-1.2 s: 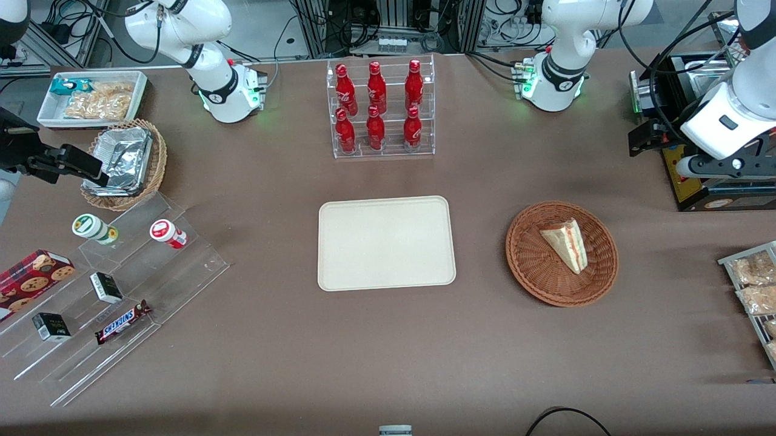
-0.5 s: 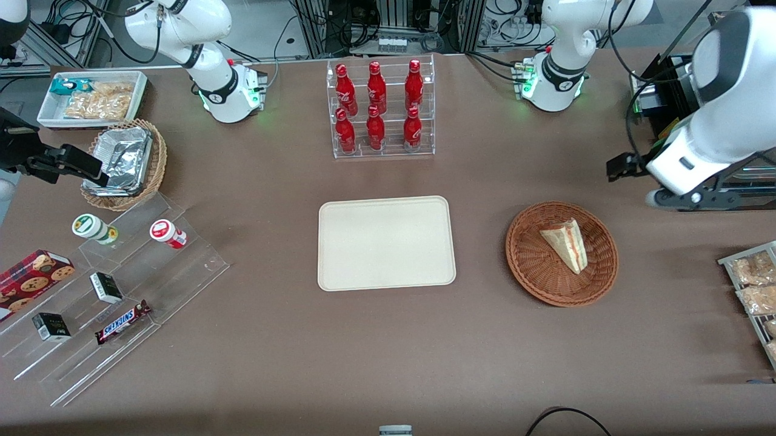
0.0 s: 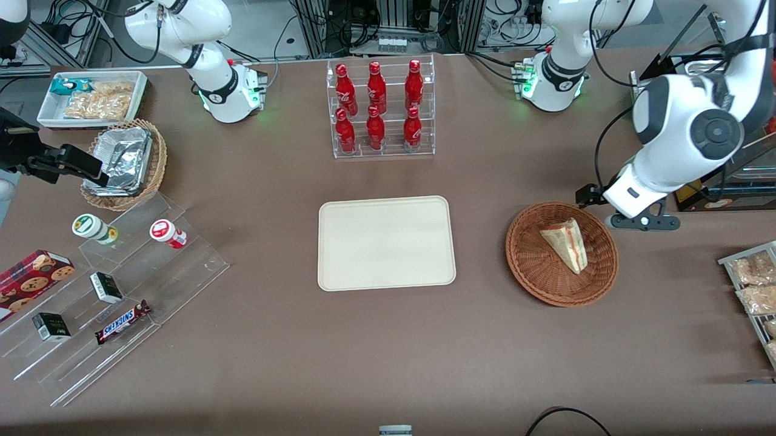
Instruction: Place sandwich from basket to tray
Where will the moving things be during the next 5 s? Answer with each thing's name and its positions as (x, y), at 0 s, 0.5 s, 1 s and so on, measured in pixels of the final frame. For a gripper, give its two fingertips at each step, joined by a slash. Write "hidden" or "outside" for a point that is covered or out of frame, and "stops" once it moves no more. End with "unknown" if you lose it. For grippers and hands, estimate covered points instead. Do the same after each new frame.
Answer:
triangular sandwich: (566, 245) (566, 245) (566, 245) (567, 245) (560, 243) (524, 236) (470, 237) (433, 238) (414, 239) (396, 241) (390, 241)
gripper: (582, 206)/(620, 207) (565, 222)/(597, 213) (558, 234)/(582, 216) (558, 239)/(573, 225) (564, 230)/(569, 226) (519, 216)/(524, 215) (463, 214)/(468, 213) (418, 217)/(423, 216) (391, 223)/(396, 222) (386, 226)/(394, 224) (373, 224)/(404, 217)

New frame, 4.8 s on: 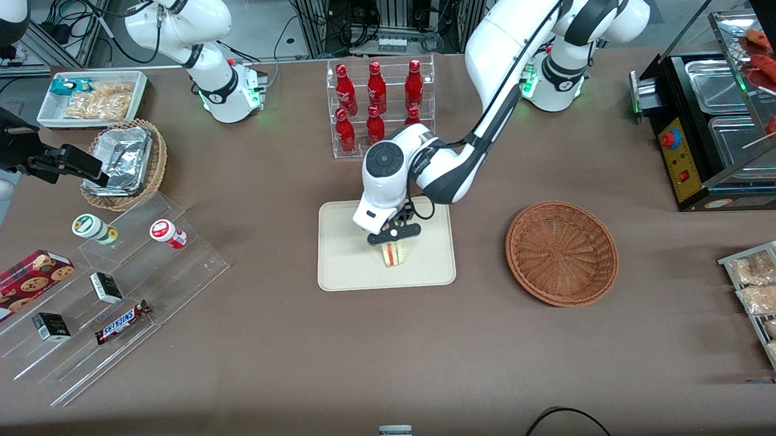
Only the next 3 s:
gripper: (376, 229)/(398, 224) (393, 217)/(428, 209) (438, 230)/(473, 217) (469, 233)/(504, 219) (516, 218)/(556, 206) (572, 186)/(615, 181) (632, 161)/(681, 158)

